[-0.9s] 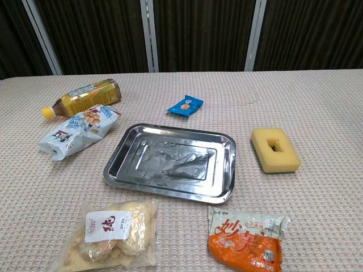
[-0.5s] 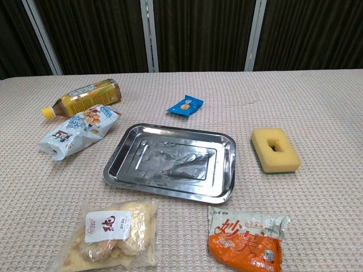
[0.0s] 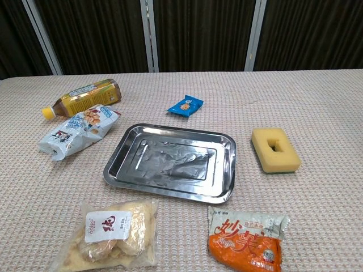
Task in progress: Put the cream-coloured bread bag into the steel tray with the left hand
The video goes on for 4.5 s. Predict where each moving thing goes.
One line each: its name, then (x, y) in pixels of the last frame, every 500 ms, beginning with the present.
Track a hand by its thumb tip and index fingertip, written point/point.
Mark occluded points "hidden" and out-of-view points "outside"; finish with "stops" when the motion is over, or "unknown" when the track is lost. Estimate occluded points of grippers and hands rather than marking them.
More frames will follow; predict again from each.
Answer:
cream-coloured bread bag: (111, 236) (111, 236) (111, 236) (111, 236) (110, 240) (100, 217) (91, 155) (129, 142) (154, 168) (154, 168)
left robot hand: outside outside (39, 247)/(108, 176) (74, 259)/(139, 191) (92, 270)/(149, 226) (113, 237)/(137, 208) (114, 162)/(123, 139) (144, 142)/(158, 117) (149, 141)/(176, 67) (34, 129)/(60, 64)

